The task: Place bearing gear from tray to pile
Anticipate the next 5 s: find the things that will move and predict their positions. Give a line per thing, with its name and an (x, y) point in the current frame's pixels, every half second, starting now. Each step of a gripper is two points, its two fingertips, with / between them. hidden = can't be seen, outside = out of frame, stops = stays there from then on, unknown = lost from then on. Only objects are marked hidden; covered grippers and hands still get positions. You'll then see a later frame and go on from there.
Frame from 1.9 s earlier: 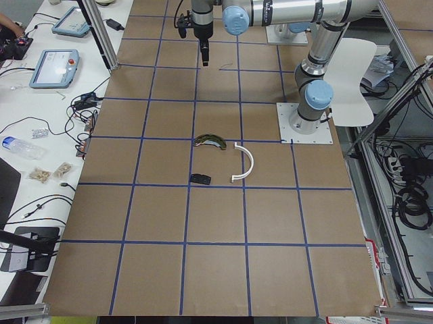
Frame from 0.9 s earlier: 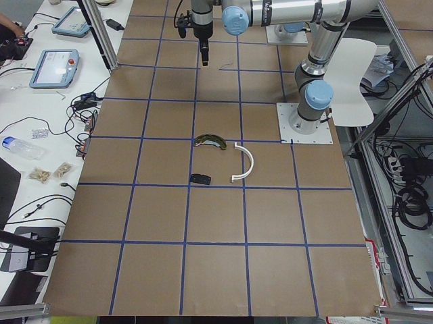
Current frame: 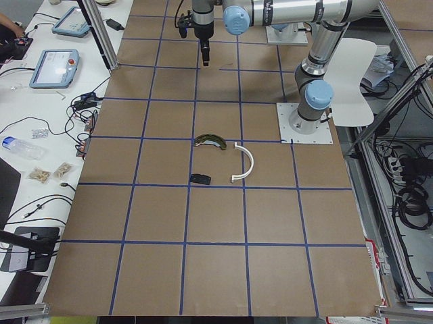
small black bearing gear: hidden hidden hidden hidden hidden hidden hidden hidden hidden (195, 46) (204, 66)
robot's right gripper: outside outside outside outside outside outside outside outside (193, 11)/(193, 9) (196, 47)/(196, 45) (207, 71)/(206, 69)

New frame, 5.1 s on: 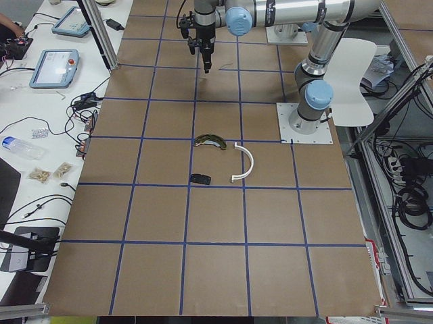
small black bearing gear: (206, 72) (206, 74) (206, 76) (206, 76) (206, 76) (206, 76) (206, 76) (205, 76) (201, 75) (191, 79) (185, 109)
robot's left gripper: (208, 67)/(206, 53) (206, 68)/(205, 54) (202, 75)/(201, 62) (205, 76)/(204, 64) (205, 78)/(205, 66) (206, 80)/(207, 69) (206, 81)/(207, 72) (207, 80)/(207, 76) (203, 78)/(203, 75) (184, 84)/(185, 80) (184, 118)/(185, 114)
robot's right gripper: (208, 73)/(207, 71) (203, 66)/(201, 59) (196, 30)/(191, 22) outside outside outside outside outside outside outside outside

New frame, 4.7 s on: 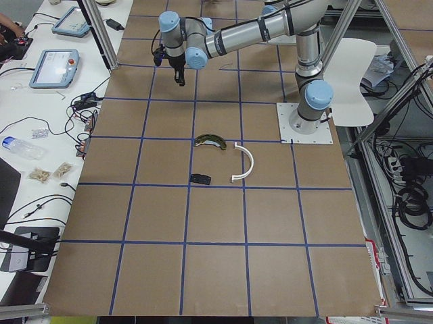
small black bearing gear: (181, 84) (188, 129) (192, 138) (197, 144) (202, 150) (204, 152) stops
small black bearing gear: hidden hidden hidden hidden (196, 55) (198, 64) (201, 73) (202, 80) hidden hidden hidden
robot's left gripper: (182, 95)/(182, 92) (188, 132)/(189, 128) (198, 146)/(197, 142) (201, 150)/(200, 146) (204, 152)/(204, 148) (206, 153)/(205, 149) (206, 155)/(206, 150) (196, 153)/(196, 139) (179, 116)/(180, 102) (187, 81)/(186, 68) (197, 74)/(196, 62)
robot's right gripper: outside outside (205, 1)/(204, 1) (197, 27)/(195, 26) (197, 55)/(196, 54) (204, 75)/(204, 73) (199, 66)/(197, 58) (192, 21)/(192, 12) outside outside outside

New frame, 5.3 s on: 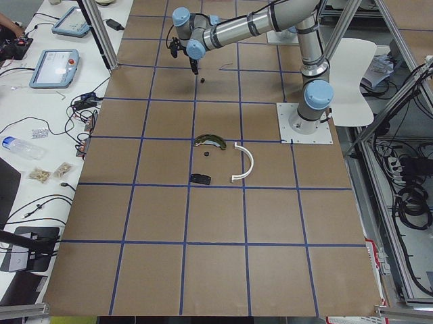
small black bearing gear: (202, 80) (202, 80) (202, 80) (202, 80) (201, 80) (195, 79) (192, 86) (192, 111) (193, 136) (197, 150) (200, 155)
robot's left gripper: (199, 79)/(198, 67) (201, 81)/(200, 72) (202, 82)/(201, 74) (203, 83)/(202, 75) (203, 83)/(203, 76) (202, 81)/(201, 78) (188, 81)/(188, 77) (181, 107)/(181, 103) (191, 141)/(190, 136) (199, 150)/(198, 146) (203, 157)/(203, 153)

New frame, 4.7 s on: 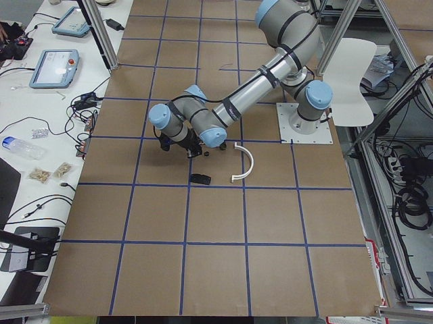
small black bearing gear: (199, 154) (201, 155) (203, 157) (206, 159) stops
robot's left gripper: (201, 153)/(201, 149) (205, 158)/(205, 154) (208, 158)/(208, 154) (207, 159)/(207, 155) (207, 160)/(207, 155) (204, 162)/(204, 149) (189, 144)/(190, 128) (176, 98)/(178, 83) (180, 63)/(182, 49) (191, 56)/(194, 43) (203, 58)/(205, 45)

